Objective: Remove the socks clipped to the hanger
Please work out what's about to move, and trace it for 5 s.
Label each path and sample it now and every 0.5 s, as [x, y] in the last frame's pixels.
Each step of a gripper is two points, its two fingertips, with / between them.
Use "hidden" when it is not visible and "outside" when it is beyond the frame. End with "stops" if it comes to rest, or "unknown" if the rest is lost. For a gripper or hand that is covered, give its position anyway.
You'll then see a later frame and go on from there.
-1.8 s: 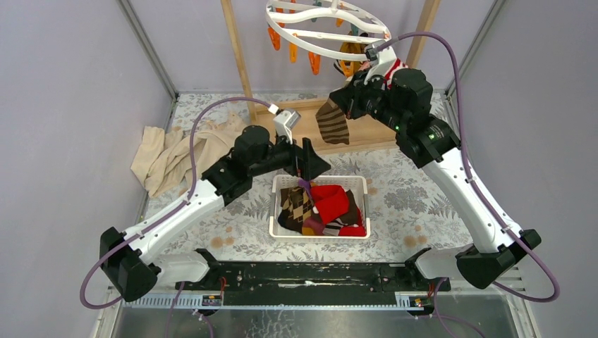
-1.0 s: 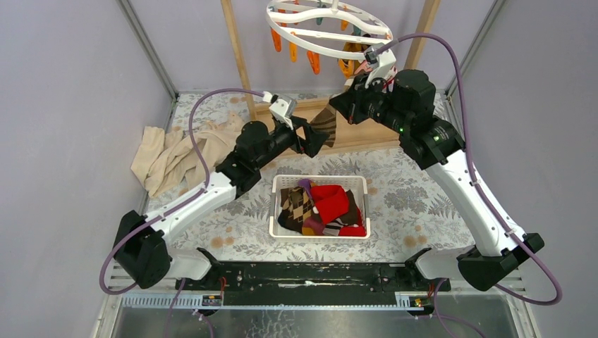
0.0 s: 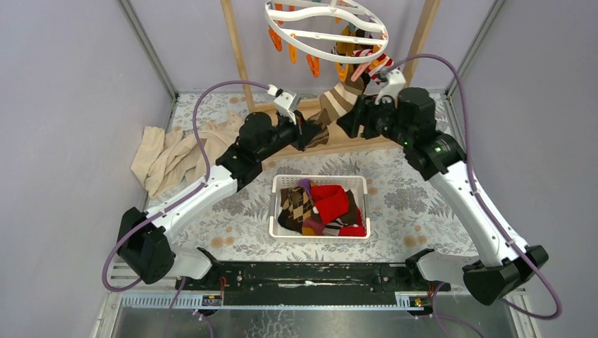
robot's right gripper: [338, 120]/[355, 117] [364, 130]/[381, 131] [368, 117]/[381, 120] [362, 122]/[376, 127] [366, 117]/[380, 131] [370, 110]/[385, 124] [377, 108]/[392, 121] [382, 81]/[389, 88] [362, 66]/[367, 69] [362, 65]/[368, 69] [366, 69]/[372, 72]

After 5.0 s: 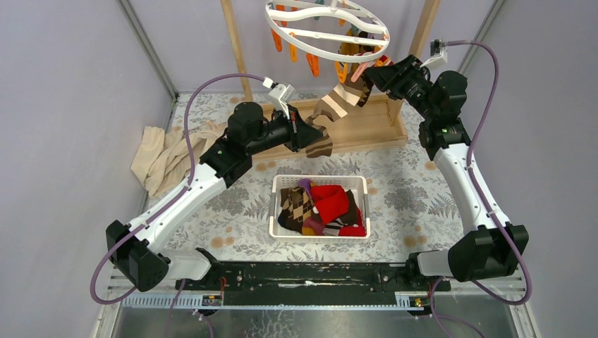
brown striped sock: [333, 115] [333, 114] [332, 116] [321, 135] [321, 143] [323, 180] [316, 195] [309, 209] stops
red and white striped sock: [379, 68] [377, 65] [373, 62] [366, 69] [375, 64] [372, 62] [380, 60] [370, 47] [366, 44] stops
brown argyle sock: [361, 73] [359, 71] [357, 70] [353, 75] [360, 83] [358, 61] [356, 72] [348, 58] [343, 61] [339, 54] [337, 61]
mustard yellow sock: [349, 51] [347, 52] [346, 53] [342, 59] [349, 57] [345, 50] [342, 52] [332, 44] [329, 51] stops
robot's left gripper: [322, 132]/[322, 132] [322, 132]/[322, 132] [322, 133]/[322, 133] [322, 133]/[322, 133] [326, 139]/[326, 139] [331, 177]/[331, 177] [324, 197]/[325, 197] [306, 209]/[325, 212] [307, 197]/[326, 201] [308, 193]/[327, 199] [313, 189]/[331, 197]
robot's right gripper: [366, 69]/[372, 72] [362, 68]/[368, 72] [361, 63]/[366, 66] [362, 60]/[363, 61] [357, 61]/[364, 65] [362, 81]/[372, 86] [383, 90]/[393, 98] [384, 92]/[394, 101] [389, 79]/[398, 90] [386, 68]/[394, 78] [354, 66]/[370, 69]

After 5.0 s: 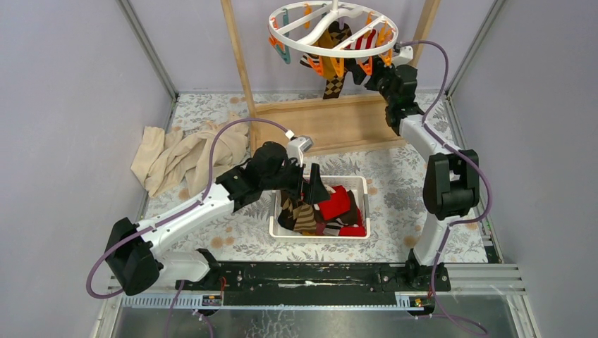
red and white striped sock: [365, 41] [368, 40] [363, 43] [367, 40] [363, 43] [368, 41] [371, 48] [374, 52] [379, 57] [385, 66] [388, 68]
brown argyle sock: [336, 62] [337, 55] [336, 61] [338, 56] [336, 61] [338, 56] [345, 64] [352, 66] [358, 70] [360, 73] [365, 74]
mustard yellow sock: [325, 51] [327, 49] [326, 51] [328, 49] [326, 51] [328, 49] [331, 54] [337, 55] [343, 56] [348, 59] [354, 58]
robot's left gripper: [313, 189]/[331, 197] [310, 185]/[329, 194] [298, 183]/[320, 189] [293, 181]/[314, 187] [290, 179]/[311, 185] [288, 178]/[309, 184] [285, 180]/[307, 186] [283, 179]/[304, 185] stops
robot's right gripper: [354, 67]/[370, 69] [361, 83]/[380, 84] [387, 109]/[406, 114] [393, 136]/[406, 140] [396, 128]/[411, 132] [396, 135]/[410, 140] [398, 148]/[411, 152] [402, 156]/[417, 161] [394, 111]/[411, 115] [371, 100]/[390, 101] [371, 87]/[392, 89]

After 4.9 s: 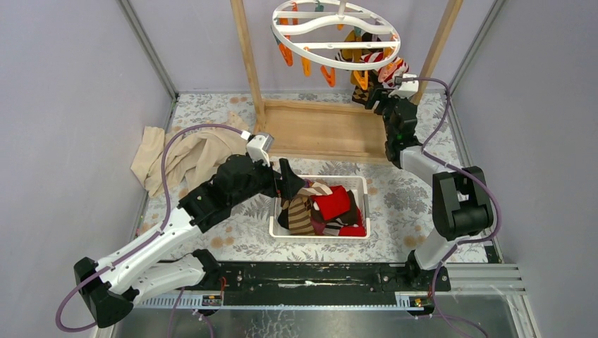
red and white striped sock: [389, 68] [387, 70] [391, 70] [388, 73] [361, 70] [333, 67] [299, 67] [294, 71] [295, 77] [317, 88] [340, 97]
white round clip hanger: [335, 35] [336, 35] [341, 35] [340, 36] [335, 34] [331, 32] [326, 26] [329, 24] [332, 24] [336, 21] [337, 19]
brown argyle sock: [364, 73] [368, 78] [372, 77] [378, 82] hidden hidden [356, 106] [356, 120] [357, 122] [362, 116] [364, 114]
mustard yellow sock: [354, 58] [355, 59] [360, 59] [370, 70] [376, 75] [379, 80] [370, 86] [372, 93] [375, 94] [381, 87] [384, 84]
robot's left gripper: [283, 176]/[305, 182] [284, 177]/[306, 183] [284, 176]/[307, 182] [287, 178]/[309, 184] [287, 178]/[309, 184] [286, 177]/[307, 183] [283, 176]/[304, 182] [283, 172]/[306, 179] [296, 156]/[319, 165] [292, 146]/[315, 156] [294, 143]/[317, 153]
robot's right gripper: [371, 89]/[391, 90] [377, 72]/[389, 73] [387, 74]/[387, 74] [393, 79]/[393, 79] [370, 87]/[370, 87] [334, 76]/[334, 76] [305, 79]/[305, 79] [298, 83]/[298, 83] [302, 93]/[303, 92] [315, 109]/[325, 103] [343, 105]/[354, 102]

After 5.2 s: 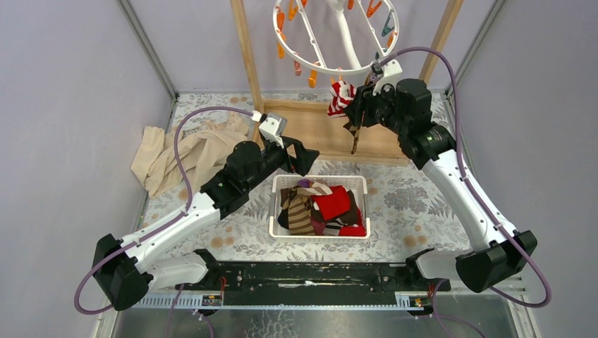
red and white striped sock: [341, 98] [334, 95] [330, 104] [330, 103] [331, 99] [332, 99] [332, 101] [334, 103] [333, 103] [335, 103] [338, 104]
robot's left gripper: [295, 140]/[318, 151] [296, 140]/[319, 151] [295, 139]/[318, 150] [295, 134]/[318, 144] [301, 119]/[323, 129] [312, 111]/[331, 121] [311, 111]/[325, 117] [313, 104]/[319, 110] [319, 102]/[324, 109] [326, 102]/[328, 106] [329, 106]/[329, 106]

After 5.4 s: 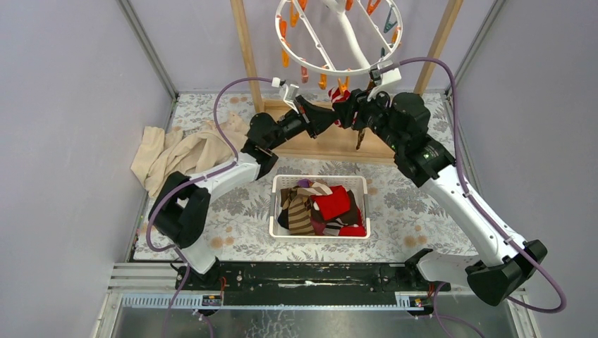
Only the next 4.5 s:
red and white striped sock: [341, 105] [338, 105] [338, 105] [341, 106] [341, 107] [342, 107] [338, 113] [329, 125] [321, 137] [317, 143]
robot's left gripper: [338, 109]/[338, 109] [339, 112]/[339, 112] [339, 112]/[339, 112] [338, 111]/[338, 111] [338, 110]/[338, 110] [338, 111]/[338, 111] [333, 120]/[333, 120] [325, 124]/[325, 124] [321, 130]/[321, 130] [317, 139]/[317, 139]
robot's right gripper: [335, 103]/[349, 98] [345, 95]/[361, 92] [340, 92]/[356, 90] [337, 86]/[352, 83] [335, 80]/[349, 78] [340, 78]/[346, 77] [340, 78]/[346, 77] [334, 79]/[347, 77] [330, 95]/[356, 92] [341, 113]/[368, 112]

